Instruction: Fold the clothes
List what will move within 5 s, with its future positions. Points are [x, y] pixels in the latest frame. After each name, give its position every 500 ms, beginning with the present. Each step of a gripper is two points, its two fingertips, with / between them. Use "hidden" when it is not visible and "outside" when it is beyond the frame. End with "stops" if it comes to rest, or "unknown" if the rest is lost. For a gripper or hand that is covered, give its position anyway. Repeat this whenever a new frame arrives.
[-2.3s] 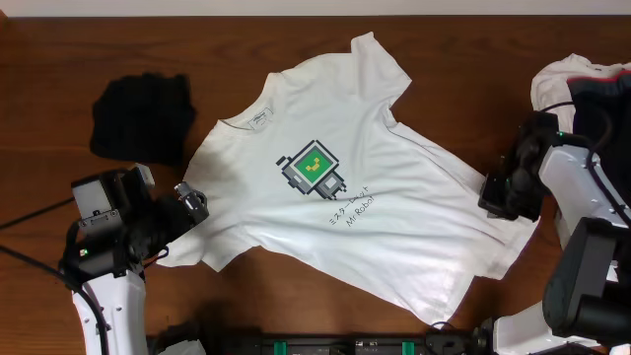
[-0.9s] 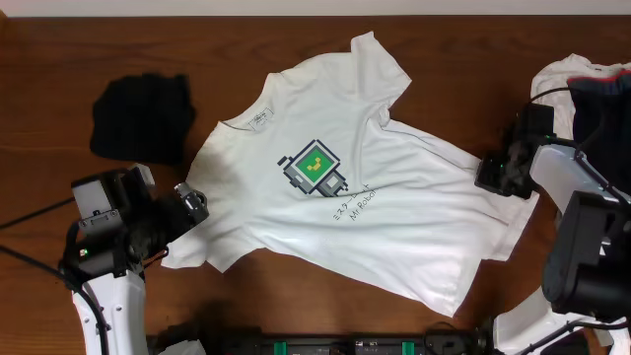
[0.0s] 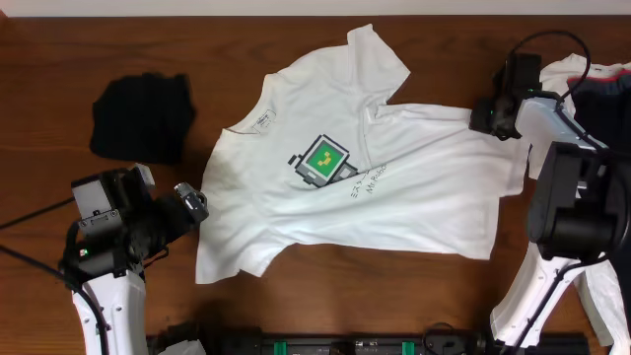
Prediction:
white T-shirt with robot print: [350, 163] [360, 158] [361, 158] [361, 158] [361, 158] [361, 158] [361, 158] [364, 161] [370, 166] [378, 171] [382, 173]
robot's left gripper: [166, 222]/[204, 196] [166, 222]/[205, 196] [166, 222]/[205, 196] [166, 222]/[205, 196] [166, 222]/[204, 196] [166, 222]/[204, 196] [166, 222]/[204, 196] [166, 222]/[204, 196] [161, 210]/[200, 185] [157, 200]/[196, 176] [159, 205]/[198, 180]
robot's right gripper: [484, 122]/[484, 122] [491, 103]/[494, 103] [509, 98]/[522, 102] [516, 136]/[530, 142] [495, 194]/[524, 208] [484, 209]/[500, 215] [486, 219]/[495, 223] [488, 236]/[488, 236] [509, 248]/[509, 248] [513, 283]/[513, 283] [516, 287]/[516, 287]

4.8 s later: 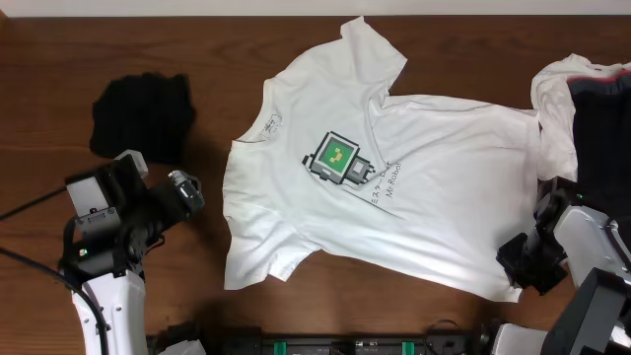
white T-shirt with robot print: [382, 173] [383, 173] [383, 173] [383, 173] [383, 173] [383, 173] [380, 171] [375, 168] [371, 166] [340, 158] [340, 158]
robot's left gripper: [159, 204]/[198, 180] [163, 204]/[201, 181] [187, 188]/[226, 171] [231, 122]/[279, 119] [253, 85]/[288, 84] [278, 44]/[279, 44] [291, 76]/[292, 76] [285, 90]/[286, 90] [260, 90]/[261, 90] [230, 89]/[232, 89] [198, 61]/[205, 59]
robot's right gripper: [516, 286]/[516, 286] [520, 282]/[523, 285] [512, 225]/[529, 239] [503, 177]/[544, 208] stops

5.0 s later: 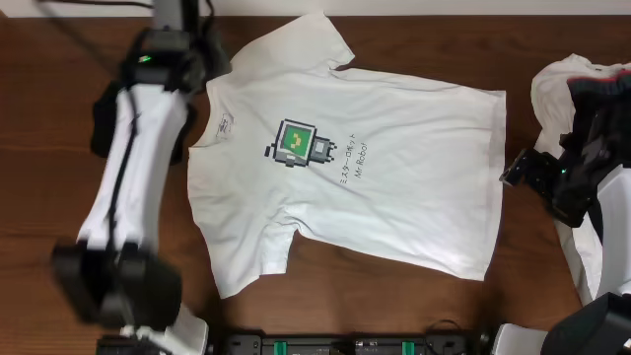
robot's left gripper: [198, 61]/[205, 59] [180, 143]/[188, 140] [188, 212]/[195, 209] [181, 244]/[212, 228] [172, 245]/[222, 220] stops
robot's right gripper: [502, 177]/[544, 208] [502, 177]/[543, 208] [502, 177]/[543, 208] [507, 164]/[548, 194] [517, 120]/[547, 136] [499, 107]/[517, 116] [482, 120]/[496, 128] [468, 120]/[480, 126] [474, 127]/[474, 127] [493, 129]/[493, 129] [496, 130]/[496, 130]

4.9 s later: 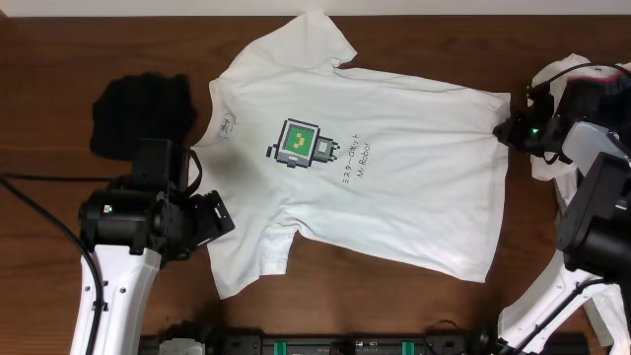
robot's left gripper: [172, 246]/[222, 220] [171, 252]/[222, 227] [181, 219]/[223, 186] [189, 132]/[231, 110] [203, 118]/[229, 111] [198, 119]/[227, 114] [204, 127]/[228, 124] [205, 127]/[219, 125] [207, 126]/[208, 126] stops

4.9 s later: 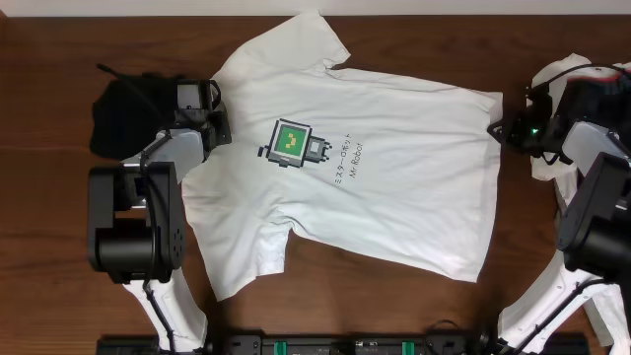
robot's right gripper: [489, 129]/[495, 132] [477, 135]/[482, 139] [481, 136]/[481, 136] [486, 136]/[491, 139] [482, 138]/[488, 142] [474, 138]/[476, 139] [478, 138]/[478, 138] [485, 143]/[485, 143] [486, 143]/[486, 143] [488, 144]/[488, 144] [498, 142]/[498, 142]

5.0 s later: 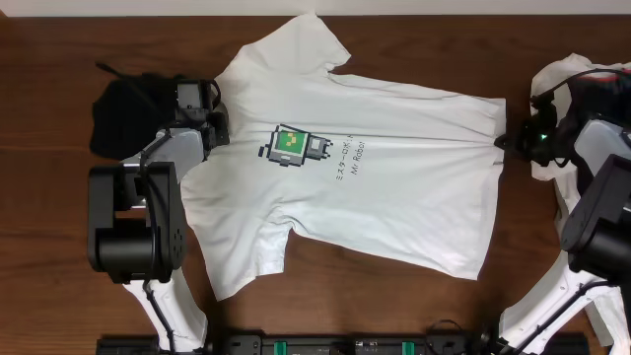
robot's left gripper: [202, 129]/[203, 129] [202, 129]/[203, 129] [197, 130]/[206, 129] [185, 130]/[211, 126] [184, 130]/[213, 125] [185, 130]/[214, 124] [184, 130]/[214, 124] [183, 112]/[217, 104] [185, 124]/[218, 113] [186, 130]/[219, 119] [187, 131]/[220, 120]
robot's right gripper: [498, 142]/[498, 142] [500, 143]/[500, 143] [498, 143]/[498, 143] [500, 144]/[500, 144] [503, 146]/[503, 146] [504, 146]/[504, 146] [501, 142]/[512, 147] [499, 121]/[514, 127] [487, 115]/[500, 118] [497, 100]/[498, 100] [497, 93]/[498, 94]

